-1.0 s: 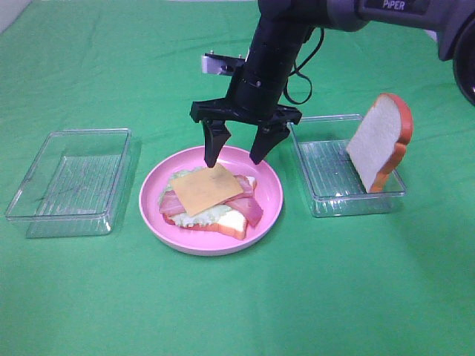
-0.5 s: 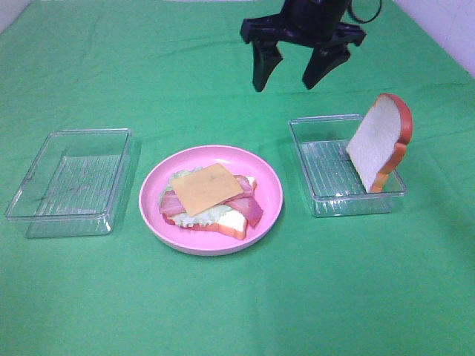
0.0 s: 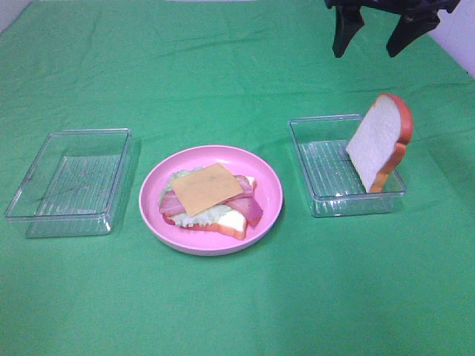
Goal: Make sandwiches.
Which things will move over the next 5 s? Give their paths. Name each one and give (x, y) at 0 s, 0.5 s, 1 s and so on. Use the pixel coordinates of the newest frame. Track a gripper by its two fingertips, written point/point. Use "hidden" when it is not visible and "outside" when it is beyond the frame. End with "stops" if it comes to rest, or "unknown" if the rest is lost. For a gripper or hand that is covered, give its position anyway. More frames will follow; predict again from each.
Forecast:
white bread slice: (380, 142) (380, 142) (379, 142) (378, 142) (371, 114) (296, 96) (223, 136) (197, 168) (201, 183) (208, 188) (208, 188)
black gripper: (338, 57)/(391, 56) (368, 101)/(423, 102) (379, 120)/(420, 118) (385, 132)/(408, 127) (382, 106)/(402, 101) (313, 88)/(328, 93) (241, 131)/(255, 139) (211, 162)/(227, 170) (208, 172)/(237, 188) (213, 185)/(259, 204) (242, 175)/(290, 180)

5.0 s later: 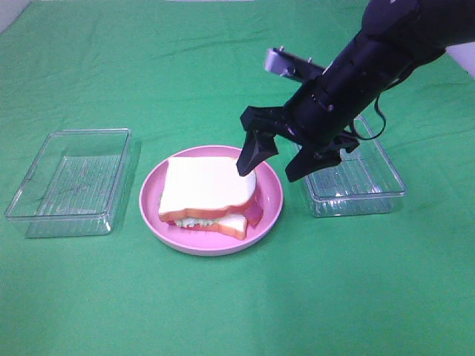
black gripper: (242, 175)/(290, 180) (323, 181)/(351, 194) (393, 185)/(403, 205) outside outside outside outside outside outside outside outside

